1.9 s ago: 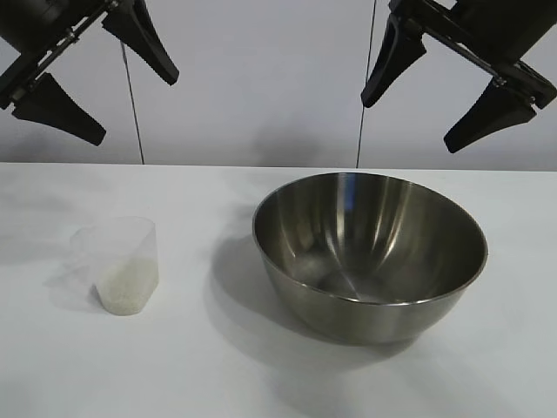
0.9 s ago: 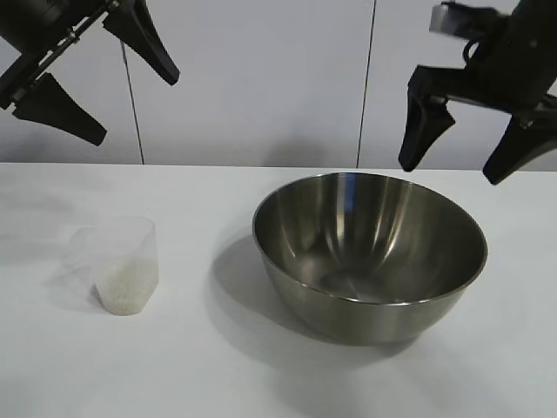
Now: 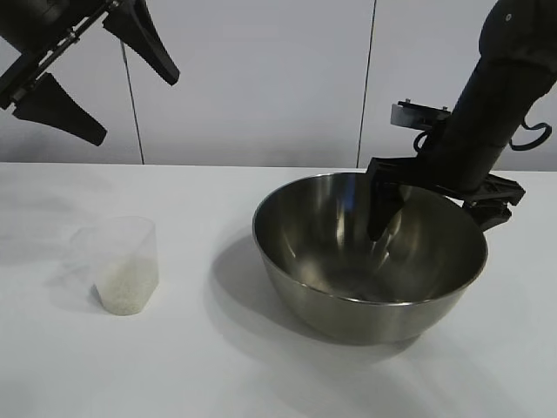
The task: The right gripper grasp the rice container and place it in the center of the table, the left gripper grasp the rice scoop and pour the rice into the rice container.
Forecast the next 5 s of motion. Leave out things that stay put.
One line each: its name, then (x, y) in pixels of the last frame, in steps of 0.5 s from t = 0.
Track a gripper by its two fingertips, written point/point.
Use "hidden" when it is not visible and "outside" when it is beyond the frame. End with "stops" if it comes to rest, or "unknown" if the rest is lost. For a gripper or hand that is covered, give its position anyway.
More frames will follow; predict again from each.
stainless steel bowl: (370, 257) (367, 257) (343, 249) (333, 216) (310, 225) (290, 258) (281, 272) stops
robot's right gripper: (387, 243)/(437, 249) (398, 253)/(430, 257) (414, 262)/(415, 262) (404, 235)/(405, 235) (369, 231)/(370, 231) (358, 269)/(358, 269) (347, 264)/(373, 265) (335, 127)/(384, 132) (506, 100)/outside outside outside

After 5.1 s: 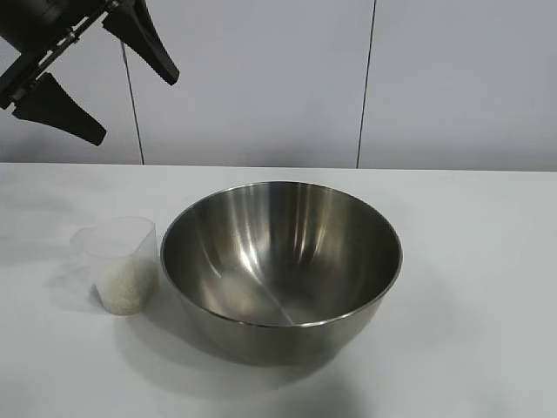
robot's left gripper: (113, 141)/(160, 103) (113, 141)/(160, 103) (113, 141)/(160, 103) (113, 139)/(160, 102) (113, 139)/(160, 102) (114, 138)/(160, 100) (114, 135)/(161, 98) (115, 132)/(161, 96) outside outside outside/(41, 47)

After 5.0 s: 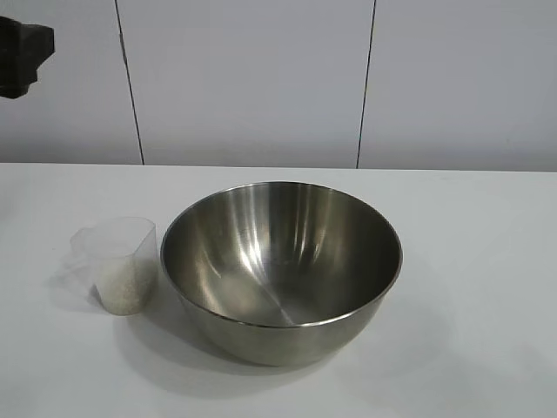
clear plastic rice scoop: (120, 264) (120, 264) (120, 264) (120, 264) (120, 264) (120, 264) (120, 264) (123, 263) (122, 262) (110, 259) (105, 241)
robot's left gripper: outside/(41, 47) outside outside/(21, 278) (21, 286)/(60, 305) (48, 285)/(84, 304) (43, 282)/(80, 299) (60, 268)/(93, 286) (70, 262)/(102, 278) (73, 256)/(102, 267) (82, 260)/(94, 264) (89, 237)/(90, 237)

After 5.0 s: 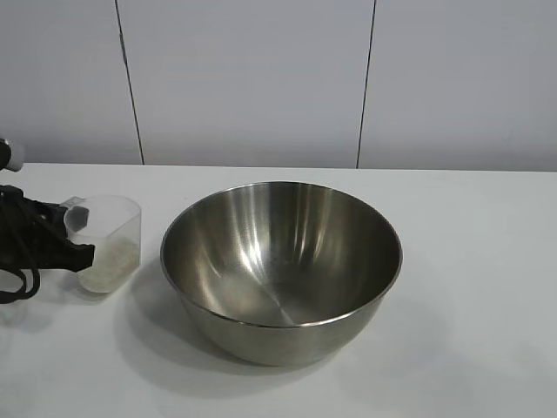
clear plastic rice scoop: (105, 241) (119, 158) (208, 129) (252, 146) (247, 153) (251, 167) (293, 157) (244, 176) (241, 177) (272, 183) (327, 108)
robot's left gripper: (89, 237)/(90, 237) (104, 151)/(104, 152) (204, 101)/(204, 102) (286, 104)/(285, 105) (294, 111)/(294, 111) (310, 135)/(309, 136) (340, 110)/(339, 111) (308, 156)/(308, 156) (308, 156)/(307, 157) (320, 149)/(319, 150) (351, 55)/(351, 56)

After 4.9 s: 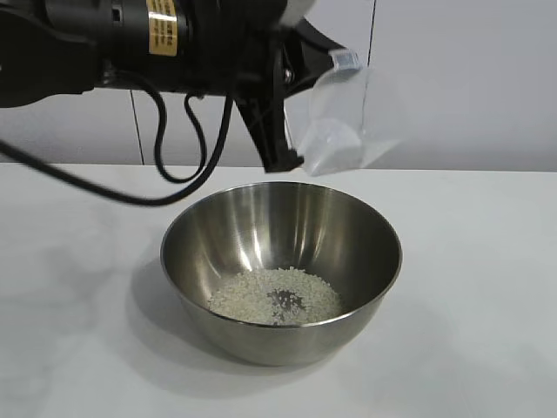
clear plastic rice scoop: (348, 118) (214, 55) (113, 141) (100, 219) (101, 257) (106, 264) (121, 265) (115, 269) stops
robot's left gripper: (362, 80)/(362, 81) outside (84, 139)/(84, 139) (78, 213)/(79, 214) (80, 254)/(80, 254) (76, 262)/(85, 264) (62, 259)/(99, 268) (33, 302)/(81, 315) (14, 275)/(67, 289) outside/(50, 241) outside

